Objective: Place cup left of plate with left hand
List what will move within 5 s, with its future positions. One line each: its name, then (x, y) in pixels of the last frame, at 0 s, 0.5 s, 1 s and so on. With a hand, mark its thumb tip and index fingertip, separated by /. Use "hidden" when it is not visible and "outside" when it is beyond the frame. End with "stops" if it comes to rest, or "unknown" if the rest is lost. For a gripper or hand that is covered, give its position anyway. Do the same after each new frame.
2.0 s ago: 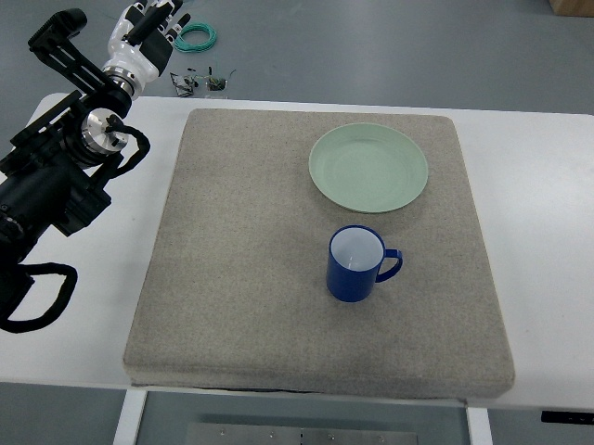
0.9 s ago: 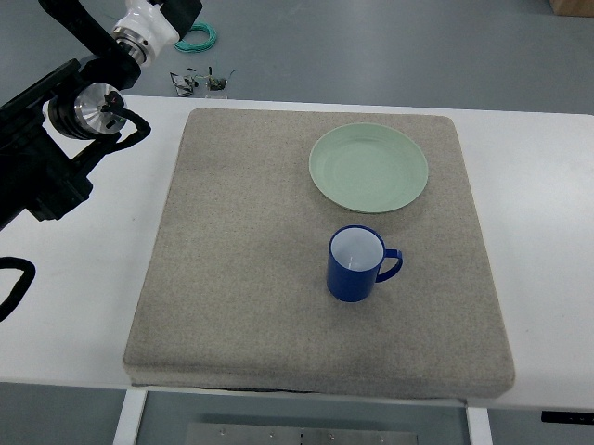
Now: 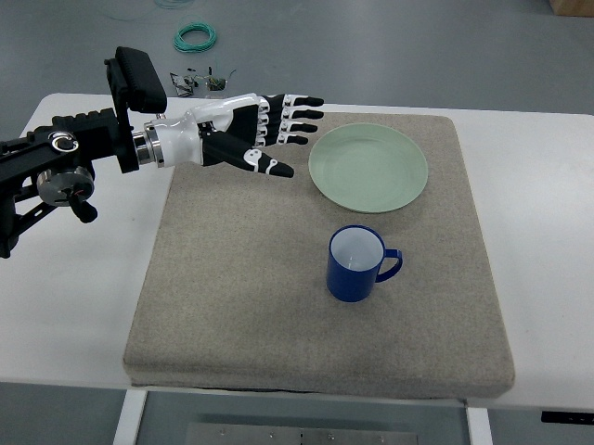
blue mug with white interior: (359, 263) (359, 263) (359, 263) (359, 263) (359, 263) (359, 263) (359, 263) (360, 263) (360, 262) (361, 257) (360, 219)
black and white robot hand: (292, 172)/(323, 102) (290, 219)/(326, 150) (286, 247)/(323, 180) (303, 267)/(341, 201) (318, 278)/(352, 215) (333, 283)/(365, 221) (347, 283)/(378, 221) (352, 282)/(382, 225) (357, 282)/(386, 230) (363, 273)/(383, 227) (366, 233)/(378, 190)

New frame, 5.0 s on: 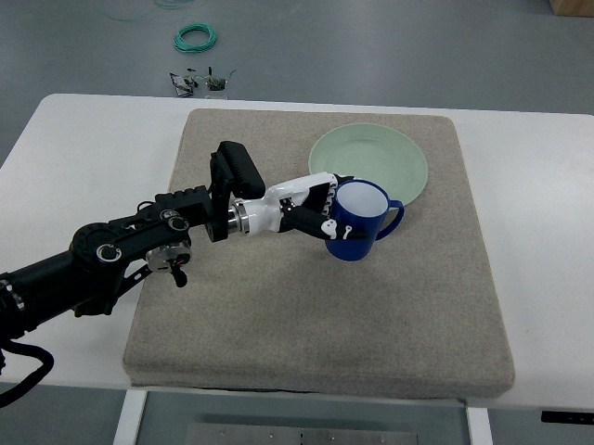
blue mug with white interior: (360, 220) (316, 186) (272, 153) (236, 128) (232, 136) (229, 144) (226, 150) stops
black and white robot hand: (367, 234)/(379, 190) (326, 199)/(327, 155) (286, 164)/(275, 120) (253, 137)/(232, 92) (251, 143)/(231, 95) (249, 150)/(229, 99) (247, 155)/(227, 101) (234, 121)/(209, 64) (213, 62)/(179, 2) (186, 13)/(160, 0) (156, 4)/(140, 0)

